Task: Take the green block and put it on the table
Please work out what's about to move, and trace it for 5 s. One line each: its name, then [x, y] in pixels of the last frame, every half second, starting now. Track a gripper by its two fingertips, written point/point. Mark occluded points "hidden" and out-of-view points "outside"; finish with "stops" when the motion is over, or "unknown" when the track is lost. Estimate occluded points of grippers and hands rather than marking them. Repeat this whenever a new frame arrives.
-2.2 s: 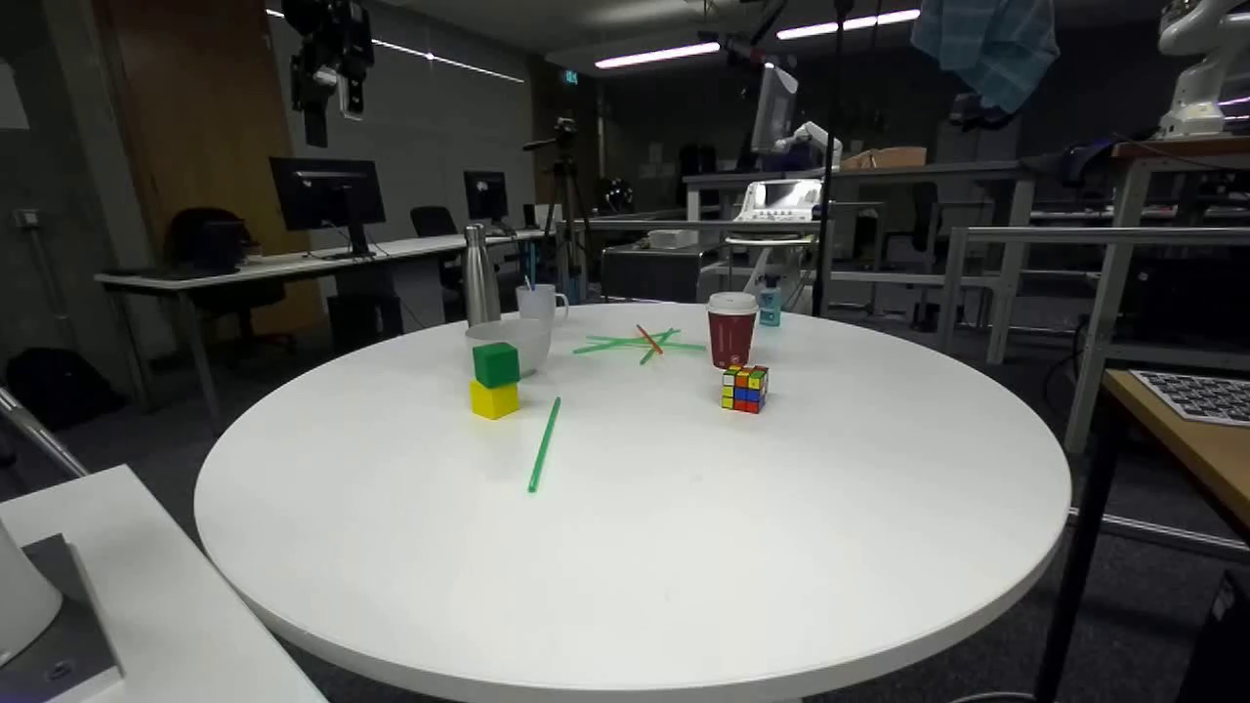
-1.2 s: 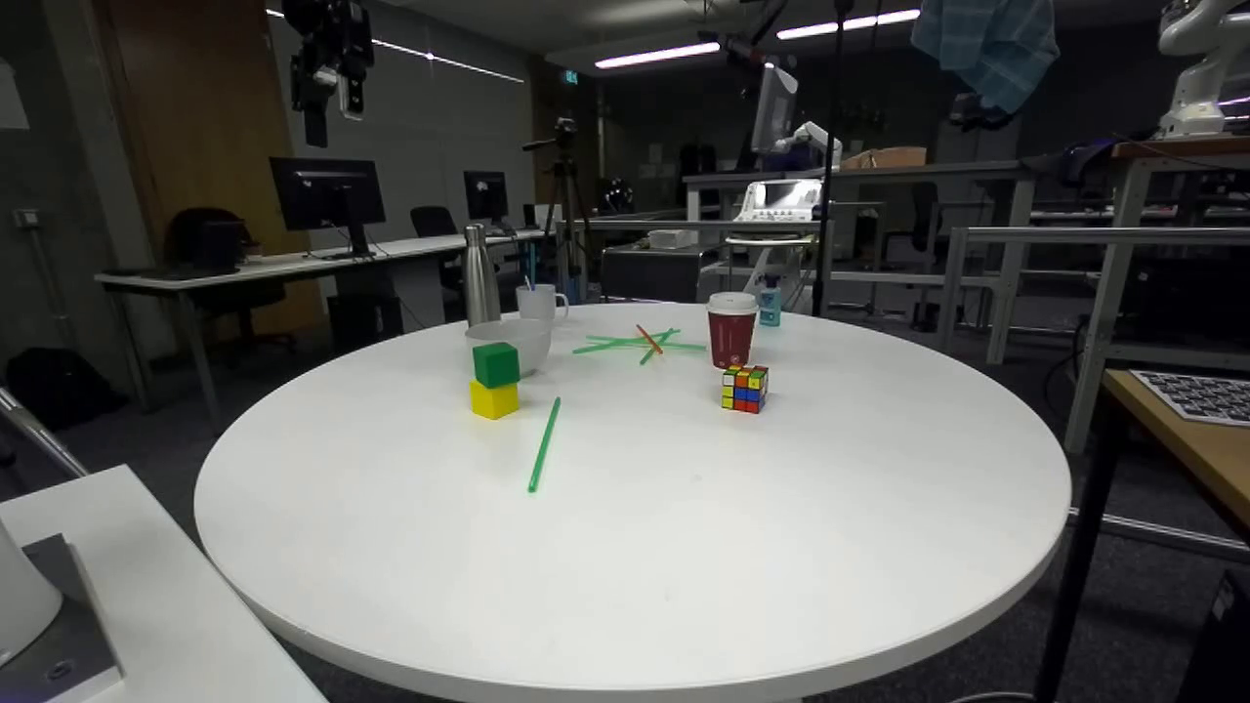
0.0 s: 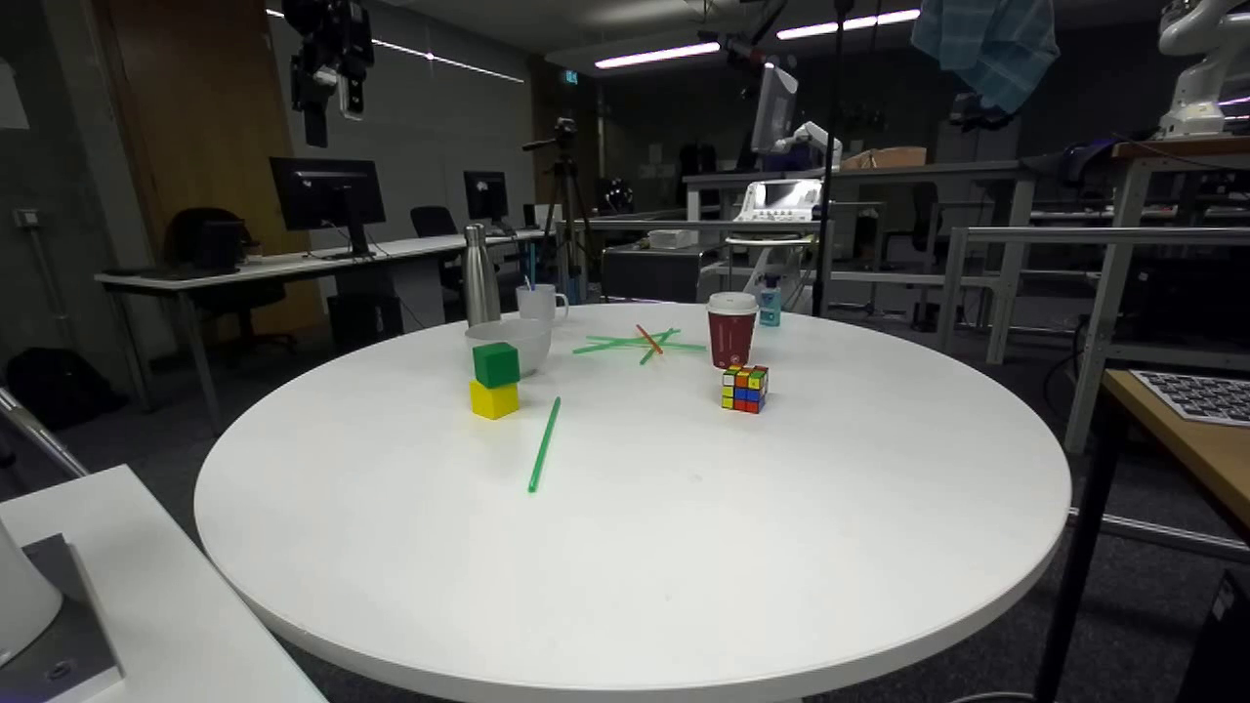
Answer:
gripper: [356, 120]/[321, 147] [408, 147]/[373, 167] [458, 181]/[421, 192] [484, 206]/[450, 211] [487, 231]/[462, 232] [485, 263]/[464, 261] [489, 292]/[468, 289] [492, 313]/[471, 308] stops

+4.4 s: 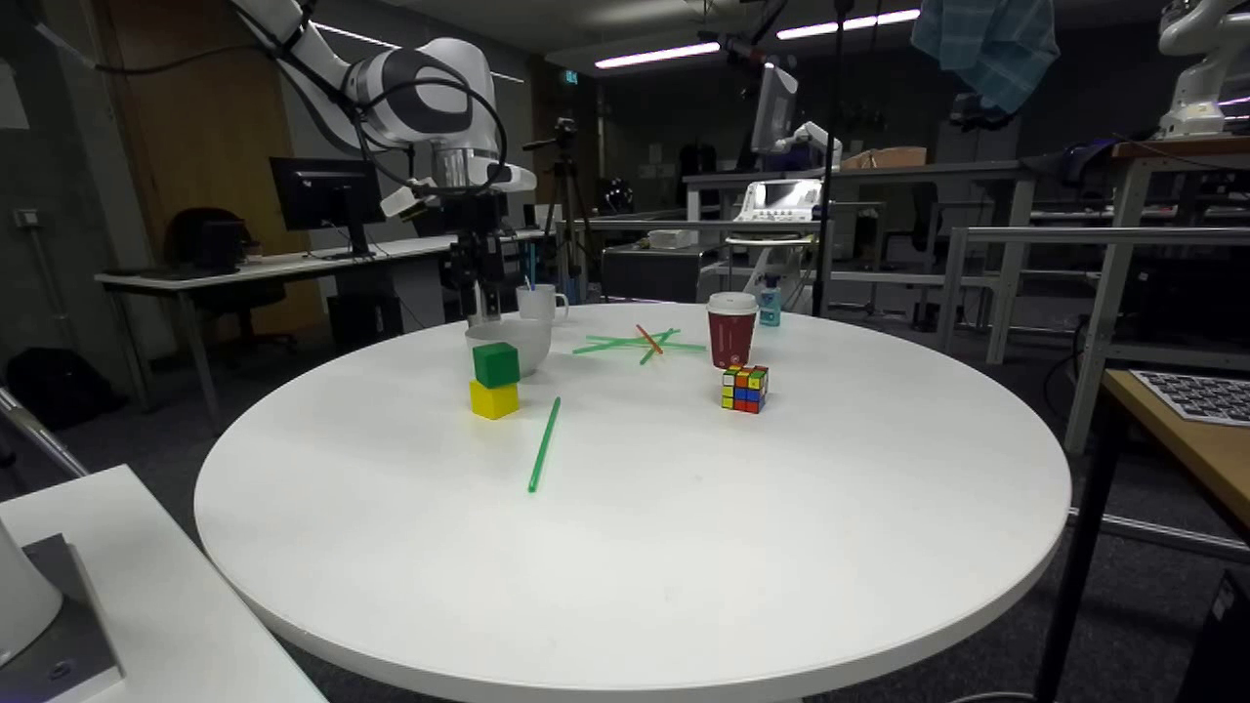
green block: [496, 363] [496, 363] [496, 363] [496, 363] [496, 363] [496, 363] [495, 363] [494, 363] [499, 365] [507, 365] [528, 362]
gripper: [493, 319]/[472, 315] [493, 319]/[472, 315] [497, 335]/[475, 329] [508, 348]/[485, 341] [508, 353]/[484, 346] [506, 363]/[481, 355] [502, 368]/[483, 362] [501, 369]/[486, 363] [505, 369]/[490, 364] [513, 370]/[498, 365] [533, 368]/[519, 363]

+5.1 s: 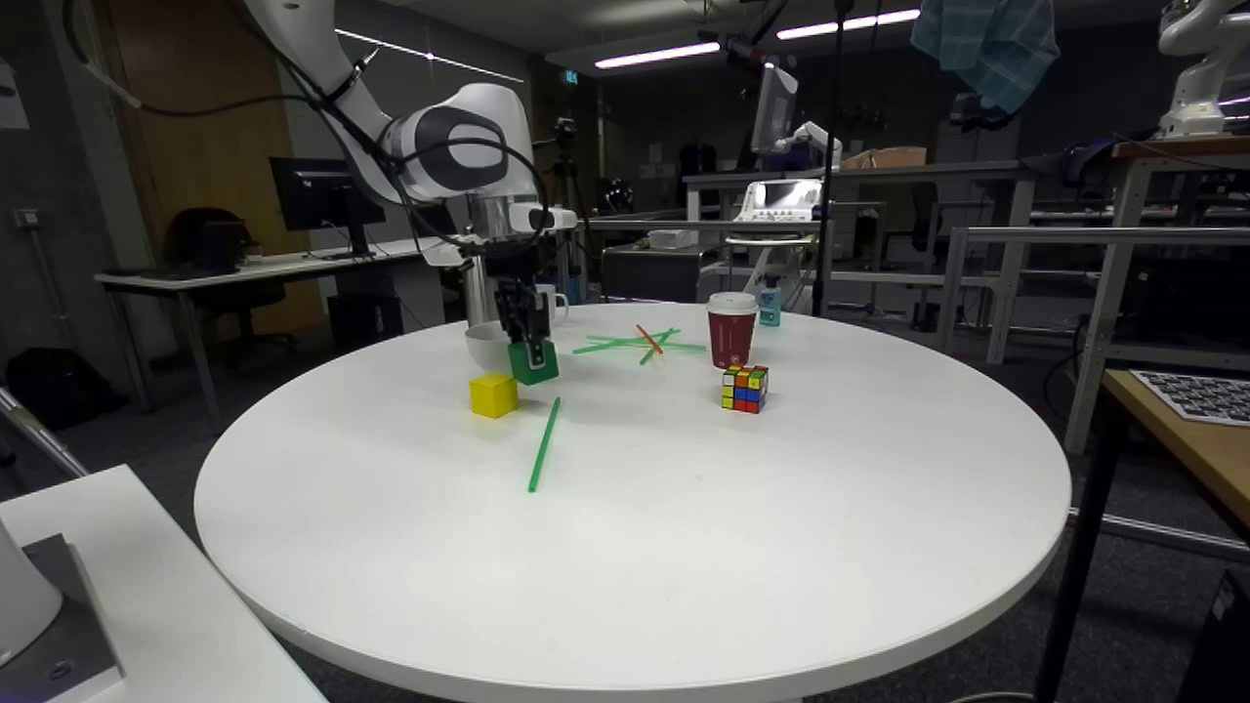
green block: [533, 361] [547, 358] [560, 356] [567, 365] [569, 383] [562, 396] [555, 409] [546, 413] [538, 415] [529, 417] [518, 418]
gripper: [539, 368]/[524, 362] [552, 366]/[538, 360] [563, 363]/[550, 356] [571, 372]/[558, 364] [571, 391]/[560, 382] [562, 415]/[551, 405] [557, 422]/[547, 411] [549, 419]/[540, 407] [543, 418]/[534, 407] [529, 425]/[519, 413] [519, 424]/[510, 411]

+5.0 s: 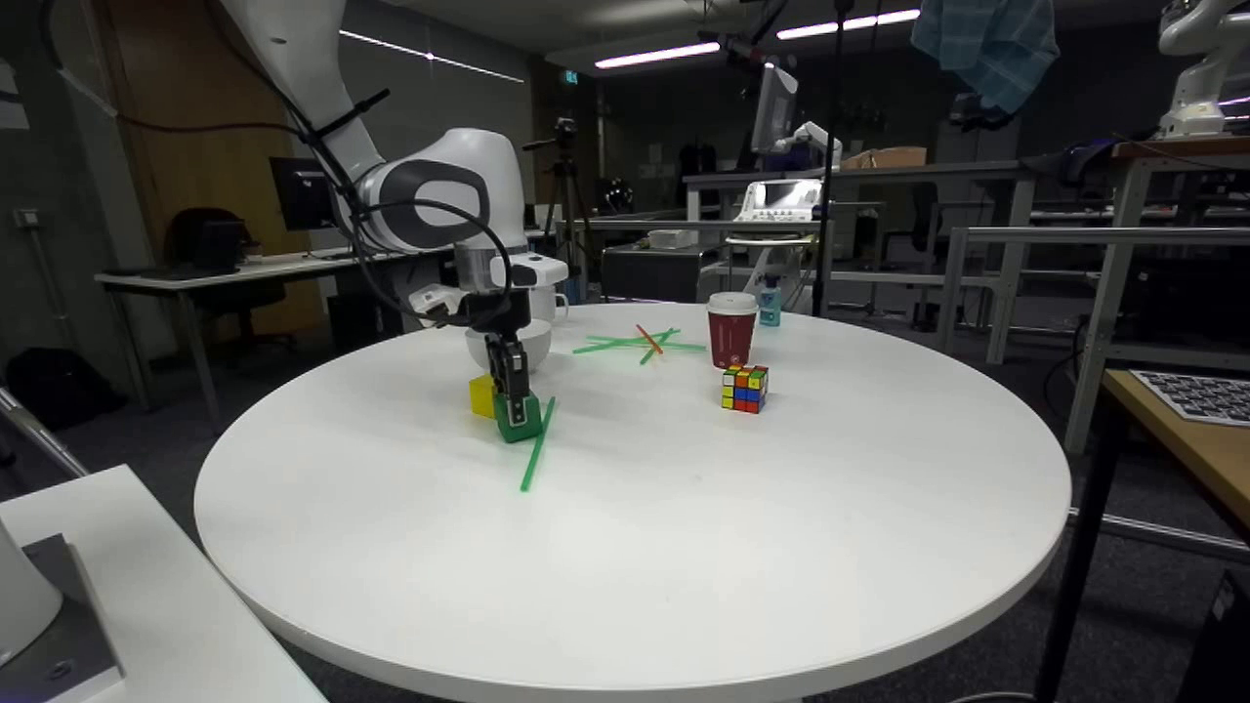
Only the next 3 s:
gripper: [519, 424]/[510, 411] [511, 427]/[500, 414] [512, 425]/[496, 405] [522, 408]/[506, 388] [536, 372]/[519, 359] [541, 325]/[525, 317] [532, 312]/[518, 304]

